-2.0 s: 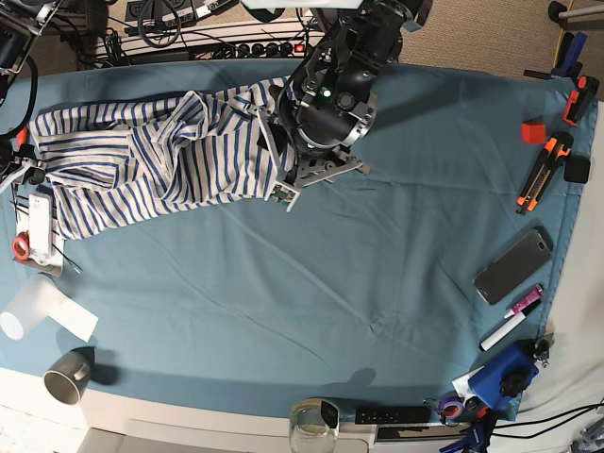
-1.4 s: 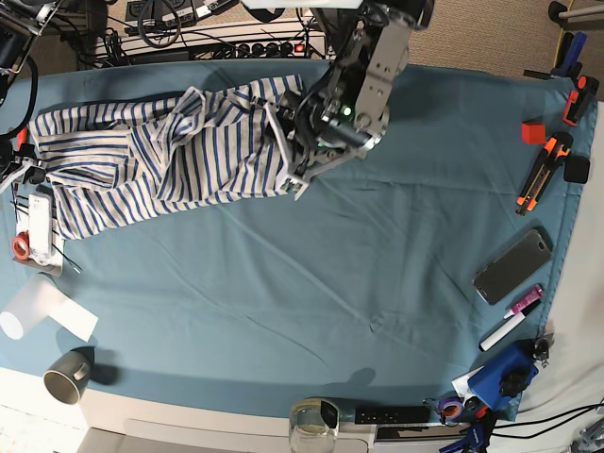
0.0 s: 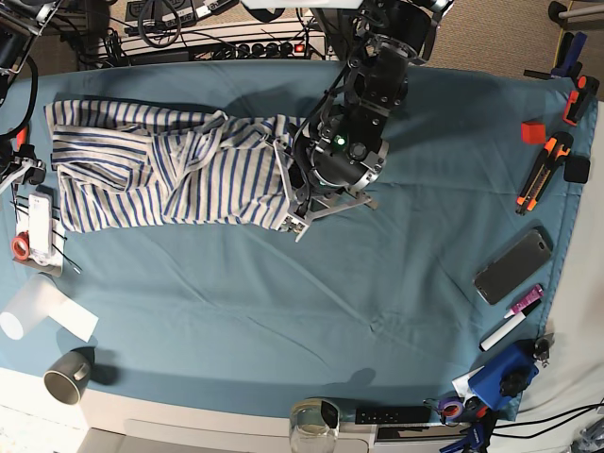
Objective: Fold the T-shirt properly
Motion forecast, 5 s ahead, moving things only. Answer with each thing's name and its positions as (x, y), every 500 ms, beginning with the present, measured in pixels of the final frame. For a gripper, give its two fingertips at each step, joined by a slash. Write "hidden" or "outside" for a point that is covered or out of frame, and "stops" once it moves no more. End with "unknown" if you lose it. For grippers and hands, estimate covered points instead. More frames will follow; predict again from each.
blue and white striped T-shirt: (174, 170) (226, 189) (229, 190) (231, 190) (231, 190) (231, 194) (233, 214) (250, 208) (262, 209) (263, 211) (260, 214)
robot's left gripper: (304, 194)/(300, 192) (366, 237)/(363, 235) (376, 233)/(372, 232) (370, 232)/(366, 230) (370, 232)/(366, 230) (359, 230)/(355, 229) (334, 197)/(330, 196) (307, 183)/(303, 181) (347, 196)/(343, 194) (350, 207)/(346, 205) (338, 218)/(334, 217)
robot's right gripper: (46, 170)/(38, 169) (46, 172)/(38, 171) (65, 183)/(51, 182) (119, 171)/(107, 169) (147, 175)/(137, 171) (142, 184)/(140, 183) (129, 276)/(127, 276) (213, 277)/(210, 279) (255, 283)/(253, 285) stops

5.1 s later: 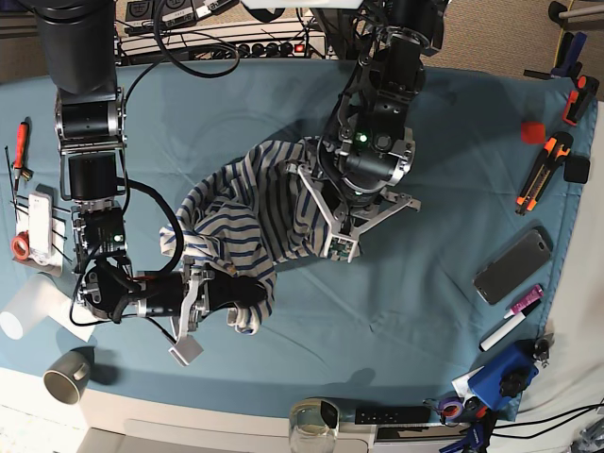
blue and white striped T-shirt: (260, 214) (269, 211) (294, 201) (298, 199) (312, 196) (311, 197) (311, 198) (311, 199) (311, 200) (316, 199) (323, 198)
robot's left gripper: (340, 219)/(336, 217) (384, 223)/(354, 216) (461, 215)/(431, 216) (493, 203)/(465, 209) (494, 206)/(466, 212) (494, 206)/(465, 212) (430, 235)/(400, 235) (380, 286)/(348, 280) (327, 233)/(298, 222) (351, 202)/(329, 193) (401, 190)/(378, 187)
robot's right gripper: (258, 282)/(257, 284) (260, 283)/(258, 284) (325, 229)/(323, 232) (342, 212)/(340, 214) (379, 207)/(378, 211) (368, 218)/(363, 232) (326, 317)/(317, 329) (235, 331)/(222, 339) (234, 288)/(221, 296) (218, 288)/(206, 295) (218, 288)/(206, 295)

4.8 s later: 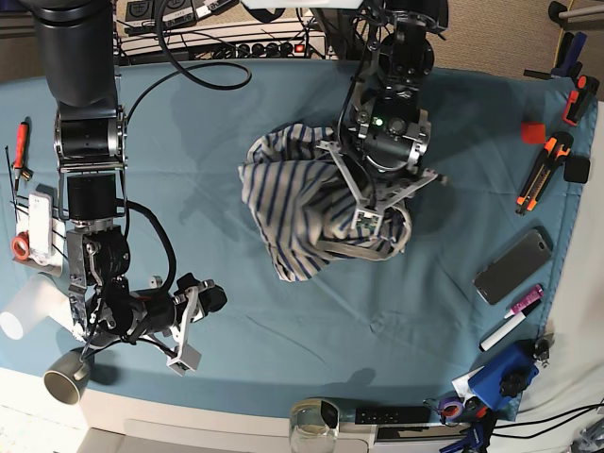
robot's left gripper: (385, 192)/(362, 186) (425, 197)/(399, 198) (349, 244)/(333, 241) (359, 218)/(353, 217) (438, 246)/(436, 246) (457, 197)/(455, 197) (458, 129)/(456, 130) (460, 116)/(458, 116) (473, 113)/(471, 113) (472, 114)/(470, 114) (472, 119)/(471, 119)
robot's right gripper: (218, 288)/(206, 295) (218, 288)/(206, 295) (219, 288)/(207, 296) (219, 288)/(207, 296) (207, 292)/(195, 298) (144, 329)/(132, 329) (91, 276)/(79, 275) (44, 227)/(33, 223) (45, 143)/(36, 140) (60, 172)/(52, 171) (135, 160)/(124, 167)

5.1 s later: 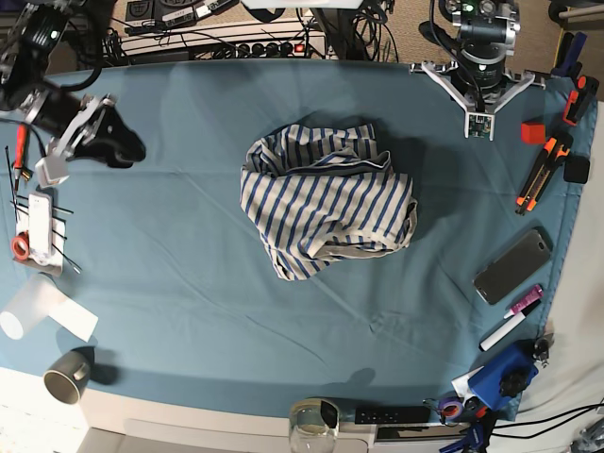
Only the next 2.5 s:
robot's left gripper: (472, 120)/(471, 119) (472, 73)/(470, 73) (467, 27)/(465, 27) (458, 16)/(457, 16) outside outside
robot's right gripper: (144, 147)/(133, 155) (149, 74)/(137, 79) (149, 18)/(136, 22) outside outside (190, 3)/(178, 8)

